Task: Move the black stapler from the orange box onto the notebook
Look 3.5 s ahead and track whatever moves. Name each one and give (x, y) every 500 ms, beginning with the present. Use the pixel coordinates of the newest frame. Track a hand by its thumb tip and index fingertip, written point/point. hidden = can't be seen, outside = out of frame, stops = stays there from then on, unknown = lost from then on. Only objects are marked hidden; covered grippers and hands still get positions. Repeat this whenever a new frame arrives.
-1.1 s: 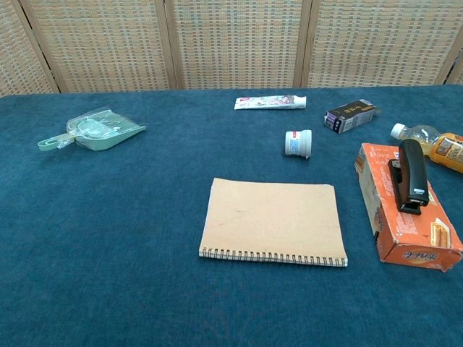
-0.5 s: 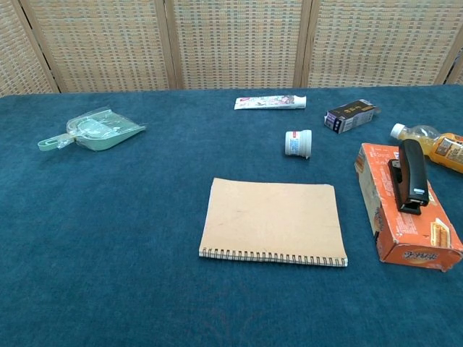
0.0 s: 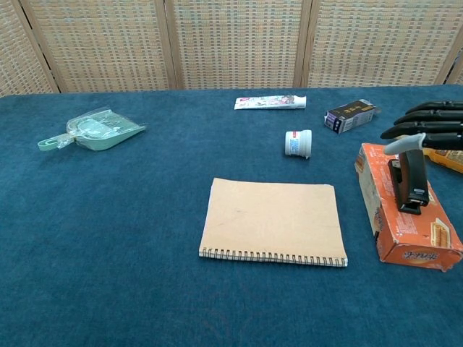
black stapler: (410, 176) (410, 176) (389, 155) (311, 175) (270, 219) (279, 210) (284, 206) (286, 206)
silver five-fingered robot hand: (462, 182)/(386, 150) (428, 193)/(389, 184) (398, 172)/(370, 166) (321, 191)/(294, 190) (280, 234)/(256, 234) (289, 223)/(251, 221) (316, 197)/(246, 183) (347, 171)/(262, 139)

